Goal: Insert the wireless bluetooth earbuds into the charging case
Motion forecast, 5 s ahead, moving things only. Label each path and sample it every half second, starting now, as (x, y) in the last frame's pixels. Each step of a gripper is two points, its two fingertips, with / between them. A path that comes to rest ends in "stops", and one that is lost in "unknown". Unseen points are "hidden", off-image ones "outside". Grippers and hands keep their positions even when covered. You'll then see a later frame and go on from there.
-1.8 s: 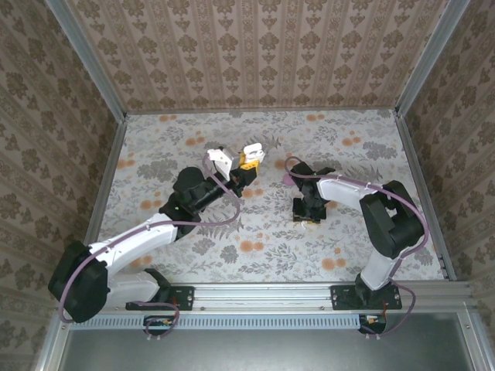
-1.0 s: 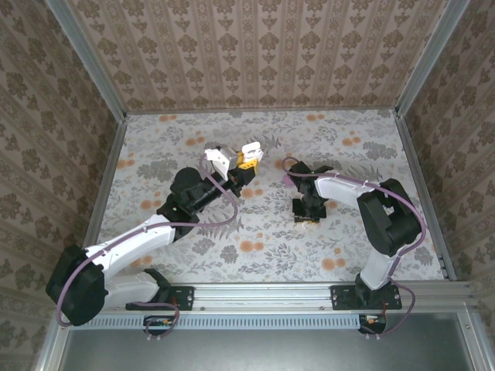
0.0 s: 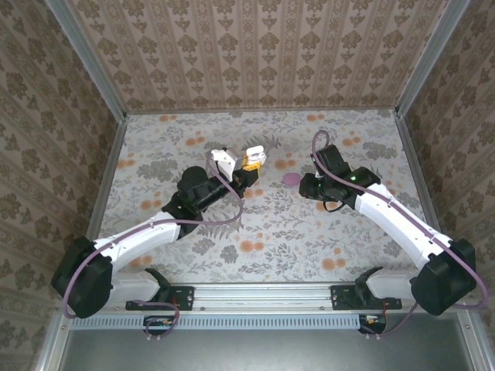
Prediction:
white earbud: (306, 198) (304, 187) (302, 176) (297, 189) (295, 200) stops
robot's right gripper: (304, 188)/(312, 189) (305, 181)/(313, 183) (305, 165)/(313, 167) (294, 151)/(302, 153) (301, 182)/(311, 185) (291, 195)/(303, 198) (289, 197)/(299, 200) stops

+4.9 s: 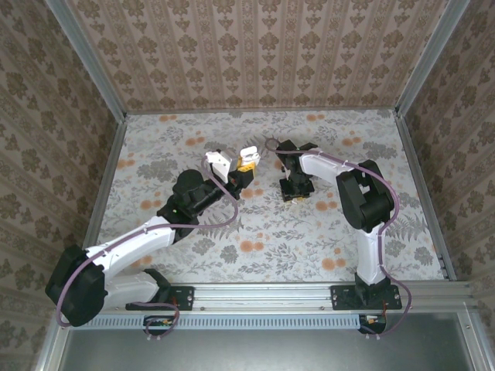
white charging case: (250, 155) (250, 155) (250, 155) (254, 157) (261, 159) (269, 161) (271, 162) (271, 160) (271, 159) stops
robot's left gripper: (249, 160)/(255, 164) (249, 160)/(254, 164) (249, 160)/(254, 164) (250, 160)/(255, 165) (254, 165)/(259, 169) (267, 165)/(272, 170) (272, 166)/(277, 171) (272, 163)/(277, 168) (273, 162)/(278, 166) (271, 159)/(277, 163) (271, 158)/(276, 162)
robot's right gripper: (289, 200)/(298, 199) (289, 200)/(298, 198) (291, 200)/(297, 198) (291, 190)/(298, 189) (294, 167)/(302, 167) (290, 149)/(297, 151) (277, 147)/(284, 148) (270, 150)/(278, 152) (267, 152)/(274, 154) stops

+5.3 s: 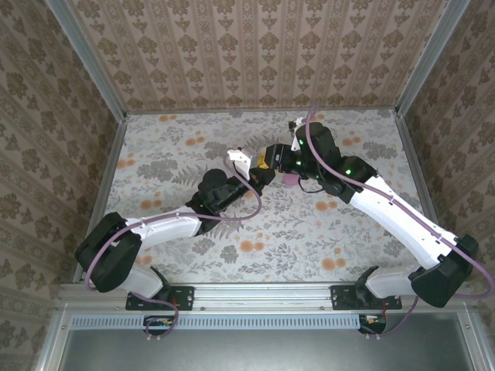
white charging case: (269, 156) (271, 155) (271, 157) (274, 158) (278, 161) (283, 165) (286, 168) (286, 168) (282, 171) (276, 185) (271, 197)
white earbud: hidden (275, 157) hidden hidden (283, 163) (288, 168) (292, 172) (292, 172) hidden hidden hidden
robot's left gripper: (271, 157)/(276, 162) (272, 158)/(277, 162) (273, 159)/(278, 164) (274, 159)/(278, 164) (280, 165)/(283, 171) (285, 171)/(287, 178) (285, 170)/(287, 177) (284, 169)/(287, 177) (282, 167)/(285, 174) (271, 177)/(275, 182) (272, 198)/(277, 198)
robot's right gripper: (267, 153)/(278, 155) (277, 149)/(283, 150) (271, 155)/(276, 155) (273, 153)/(280, 153) (307, 135)/(321, 138) (294, 143)/(305, 149) (286, 150)/(295, 155) (282, 155)/(291, 160) (285, 160)/(294, 164) (312, 162)/(326, 167) (314, 160)/(328, 167)

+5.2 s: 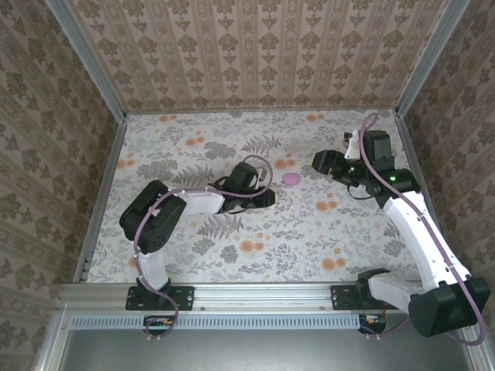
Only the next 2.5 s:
robot's left gripper: (269, 200)/(274, 199) (261, 205)/(270, 204) (220, 185)/(239, 185) (150, 181)/(179, 178) (153, 182)/(180, 183) (150, 178)/(176, 178)
robot's right gripper: (314, 161)/(328, 168) (314, 164)/(328, 171) (334, 179)/(357, 182) (326, 174)/(349, 172) (329, 173)/(355, 173) (329, 173)/(355, 173)

